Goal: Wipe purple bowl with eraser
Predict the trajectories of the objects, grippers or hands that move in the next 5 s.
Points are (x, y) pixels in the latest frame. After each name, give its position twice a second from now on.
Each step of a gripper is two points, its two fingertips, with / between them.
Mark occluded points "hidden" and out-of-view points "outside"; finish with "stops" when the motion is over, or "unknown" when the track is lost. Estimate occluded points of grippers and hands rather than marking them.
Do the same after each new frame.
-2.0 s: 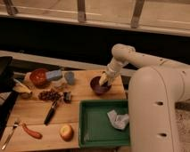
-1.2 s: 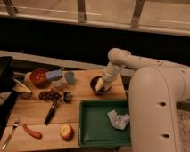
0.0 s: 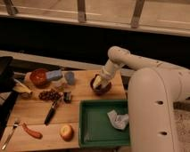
dark gray eraser: (99, 86) (101, 90) (104, 88) (92, 86) (96, 90) (105, 90) (99, 86) (100, 89) (105, 89) (105, 87) (103, 89)
robot's right gripper: (100, 86)/(101, 86) (103, 91)/(104, 91) (105, 88)/(106, 88) (94, 86)/(95, 86) (96, 89)/(97, 89) (106, 90)/(107, 90) (101, 86)/(102, 86) (101, 89)/(102, 89) (109, 90)/(110, 90) (104, 85)/(105, 85) (100, 87)/(101, 87)

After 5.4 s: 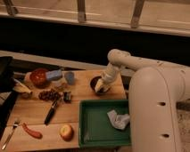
dark gray eraser: (101, 90) (103, 86) (98, 87) (102, 90) (105, 87) (101, 85) (100, 88) (100, 87) (100, 87) (97, 89) (103, 89)
robot's right gripper: (102, 90)/(103, 90) (105, 86)/(106, 86) (99, 87)/(100, 87) (103, 90)/(104, 90) (107, 86)/(108, 86) (101, 85)/(102, 85) (102, 90)/(103, 90) (107, 90)/(108, 90) (102, 87)/(103, 87) (98, 89)/(99, 89) (106, 90)/(107, 90)

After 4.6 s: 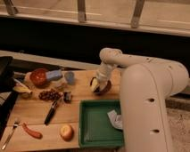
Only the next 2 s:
dark gray eraser: (97, 89) (105, 89) (105, 89) stops
robot's right gripper: (98, 89)/(99, 89) (106, 89)/(107, 89) (101, 85)/(102, 85) (99, 89)/(100, 89) (108, 90)/(109, 90)

